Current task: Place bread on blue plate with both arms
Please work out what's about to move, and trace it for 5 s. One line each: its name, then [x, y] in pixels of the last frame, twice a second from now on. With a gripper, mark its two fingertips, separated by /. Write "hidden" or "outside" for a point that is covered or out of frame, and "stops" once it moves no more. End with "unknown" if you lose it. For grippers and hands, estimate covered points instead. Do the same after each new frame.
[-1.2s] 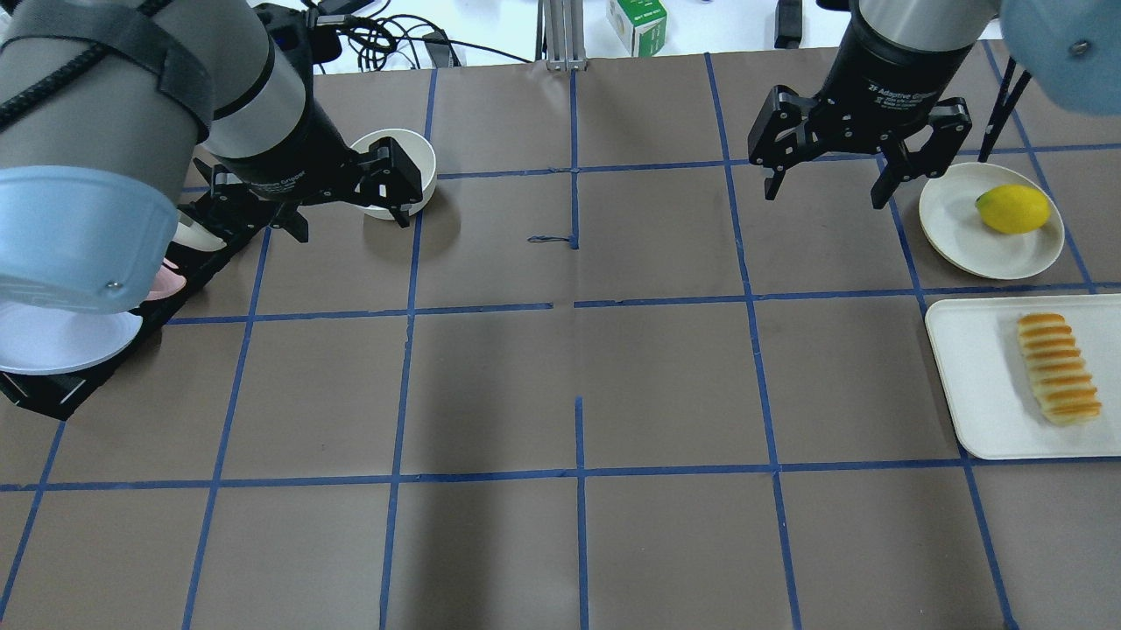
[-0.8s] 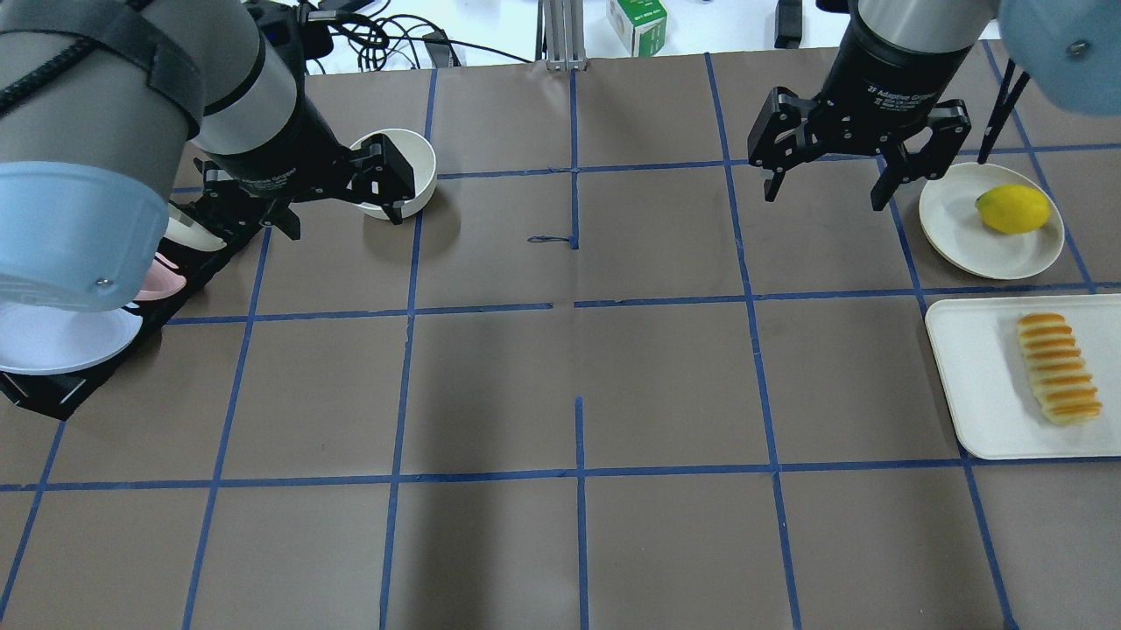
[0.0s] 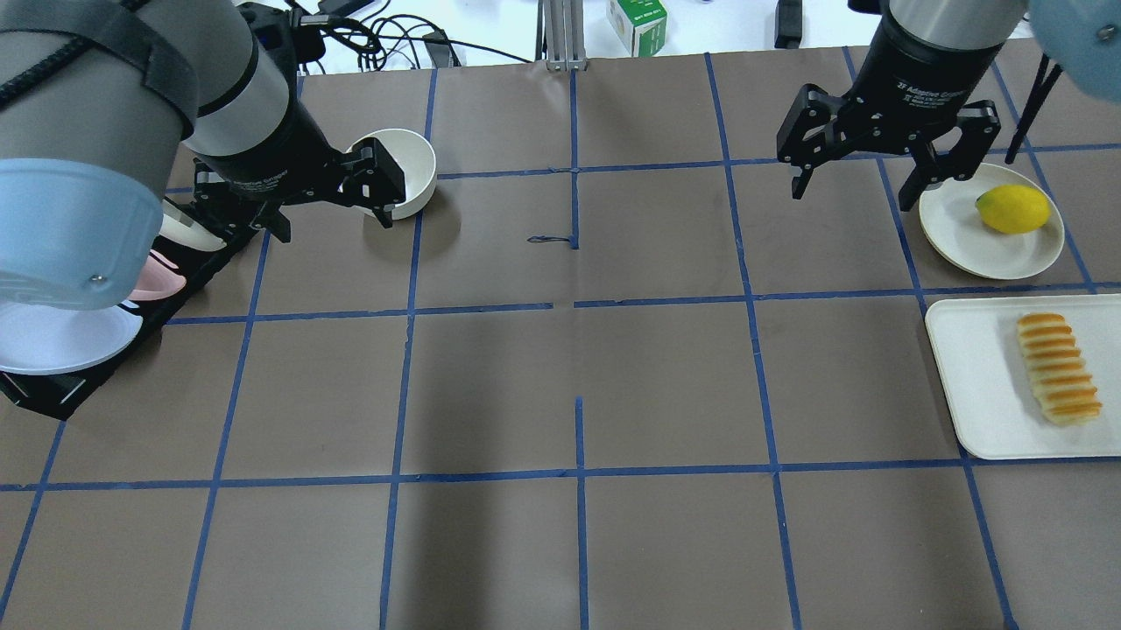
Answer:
blue plate: [54, 326] [54, 326] [54, 326] [54, 326] [54, 326] [53, 327] [51, 330] [34, 332] [13, 361] [63, 364] [228, 310]
ridged golden bread: [1058, 367] [1058, 367] [1058, 367] [1058, 367] [1058, 367] [1058, 367] [1058, 367] [1058, 367] [1073, 349] [1050, 291] [941, 224]
robot's left gripper: [289, 233]/[382, 220] [175, 214]/[272, 209] outside/[69, 223] outside outside outside outside outside outside outside [159, 356]/[159, 356]
robot's right gripper: [797, 194]/[895, 206] [827, 194]/[925, 208] [946, 199]/[1044, 210] [1035, 245]/outside [1053, 293]/outside [1032, 339]/[1107, 346] [1026, 358]/[1099, 363] [1031, 363]/[1077, 367] [1060, 351]/[1077, 352] [1045, 291]/[1058, 291] [933, 216]/[942, 216]

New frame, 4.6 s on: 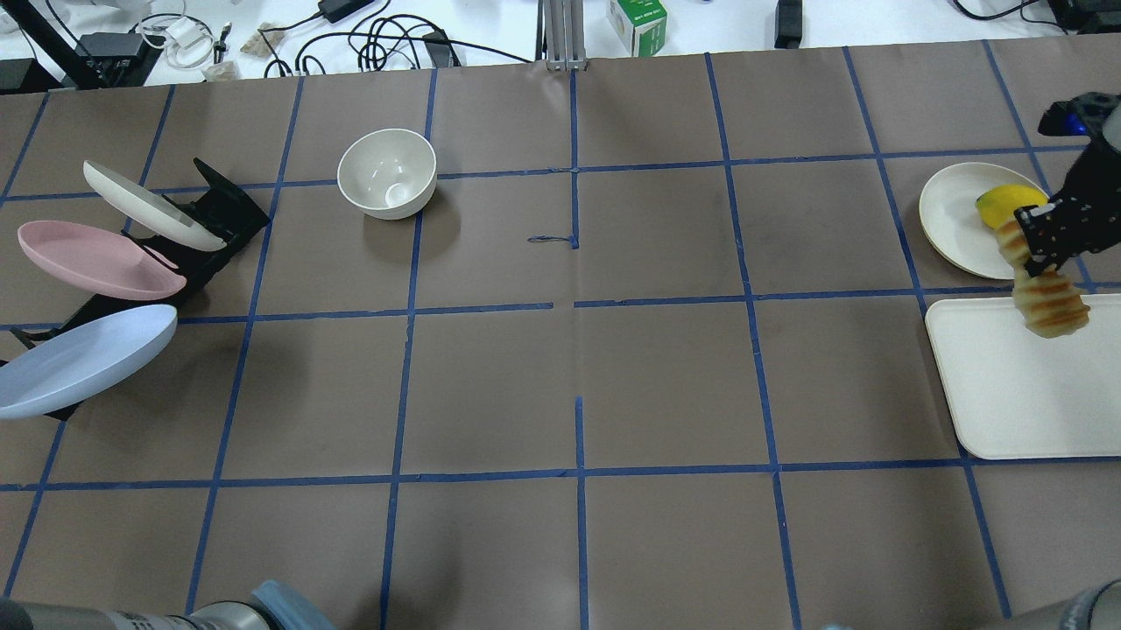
blue plate: [77, 362] [255, 300] [411, 243] [468, 262] [525, 282] [566, 296] stops
ridged golden bread: [1042, 278] [922, 223] [812, 216] [759, 221] [706, 227] [651, 240] [595, 271] [562, 291] stops
robot's left gripper: outside [193, 341]/[193, 341] [356, 283]/[356, 283] [488, 310]/[488, 310] [519, 337]/[519, 337] [480, 306]/[508, 264] [404, 266]/[463, 214] [301, 249]/[387, 227] [245, 208]/[332, 203] stops
robot's right gripper: [1032, 275]/[1044, 275] [914, 211]/[923, 211] [805, 204]/[814, 204] [743, 205]/[752, 206] [698, 213]/[706, 213] [646, 223]/[654, 223] [584, 253]/[591, 254] [552, 280]/[559, 281] [537, 281]/[580, 286] [564, 236]/[634, 239] [707, 178]/[792, 187]

